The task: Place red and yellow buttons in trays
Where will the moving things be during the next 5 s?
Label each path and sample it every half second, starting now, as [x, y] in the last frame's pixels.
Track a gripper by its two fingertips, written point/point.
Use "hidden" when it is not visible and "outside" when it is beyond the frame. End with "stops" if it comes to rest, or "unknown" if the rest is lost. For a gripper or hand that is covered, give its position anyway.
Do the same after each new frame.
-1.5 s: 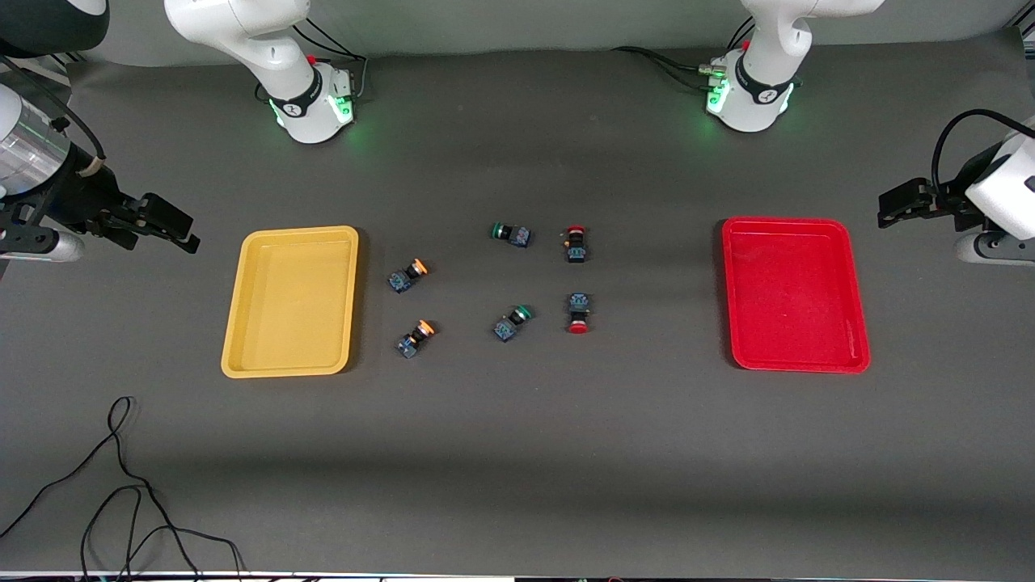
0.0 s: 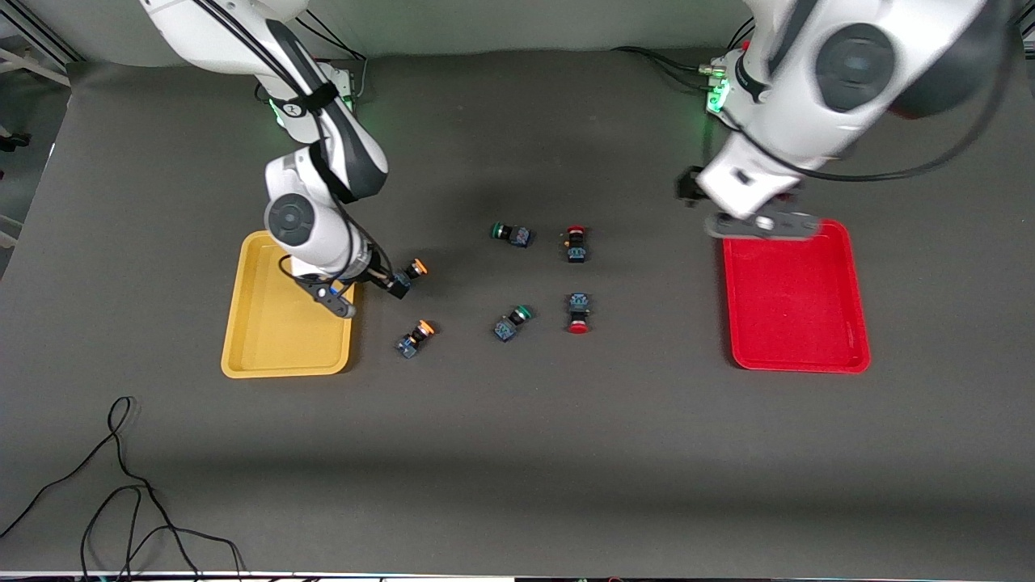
yellow button: [407, 275] [406, 272] [404, 269] [329, 275] [302, 276] [302, 276] [302, 276] [302, 276] hidden hidden [302, 276]
yellow button: [416, 338] [416, 338] [416, 338] [416, 338] [416, 338] [416, 338] [416, 338] [403, 335] [376, 332] [346, 333] [319, 335]
red button: [576, 244] [576, 244] [576, 244] hidden hidden hidden hidden hidden [785, 293] [779, 296] [773, 299]
robot's left gripper: [691, 202]/[750, 203] [597, 181]/[650, 183] [570, 209]/[615, 212] [553, 234]/[593, 237] [561, 242]/[583, 243] [569, 245]/[587, 244] [640, 253]/[661, 250] [778, 268]/[799, 267] [759, 296]/[780, 296] [778, 281]/[825, 280] [670, 274]/[718, 264]
robot's right gripper: [368, 266]/[400, 290] [382, 272]/[409, 297] [393, 283]/[407, 295] [317, 280]/[331, 290] [282, 274]/[310, 293] [327, 302]/[359, 327] [393, 331]/[423, 357] [401, 343]/[414, 354] [295, 335]/[308, 343] [295, 333]/[309, 341] [255, 305]/[293, 325]

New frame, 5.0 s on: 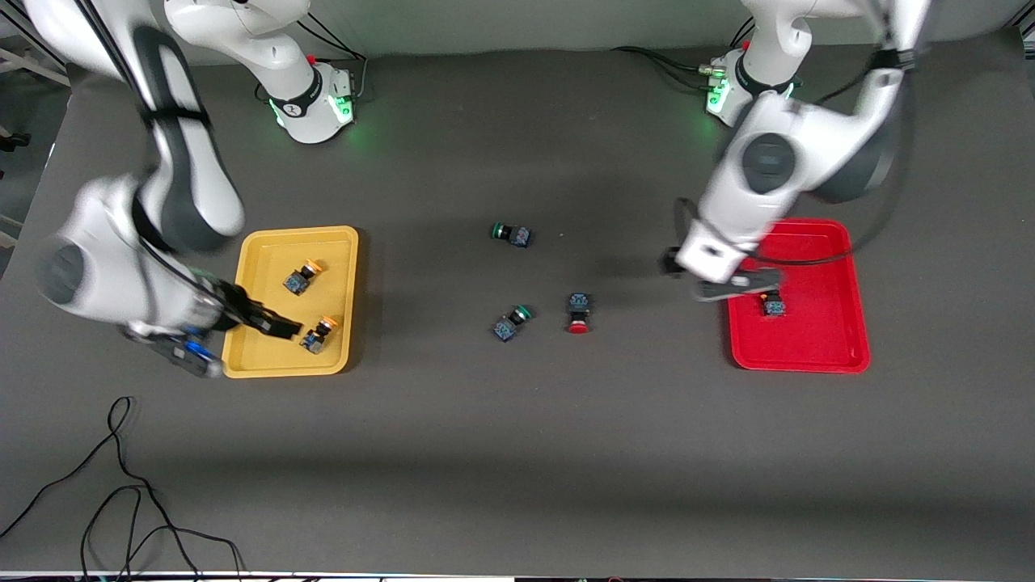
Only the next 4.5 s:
red button: [577, 312] [577, 312] hidden hidden hidden [826, 291] [813, 298] stops
robot's left gripper: [682, 275]/[730, 265] [570, 291]/[615, 284] [565, 309]/[604, 303] [569, 307]/[586, 303] [650, 305]/[669, 301] [811, 283]/[831, 282] [803, 296]/[833, 295] [868, 278]/[922, 276] [884, 223]/[948, 227] [870, 214]/[939, 219]
robot's right gripper: [261, 309]/[298, 329] [172, 236]/[222, 247] [153, 231]/[207, 238] [162, 255]/[216, 261] [145, 264]/[199, 269] [133, 266]/[188, 270] [132, 264]/[187, 267] [138, 261]/[194, 262] [137, 255]/[196, 253] [119, 248]/[178, 248]

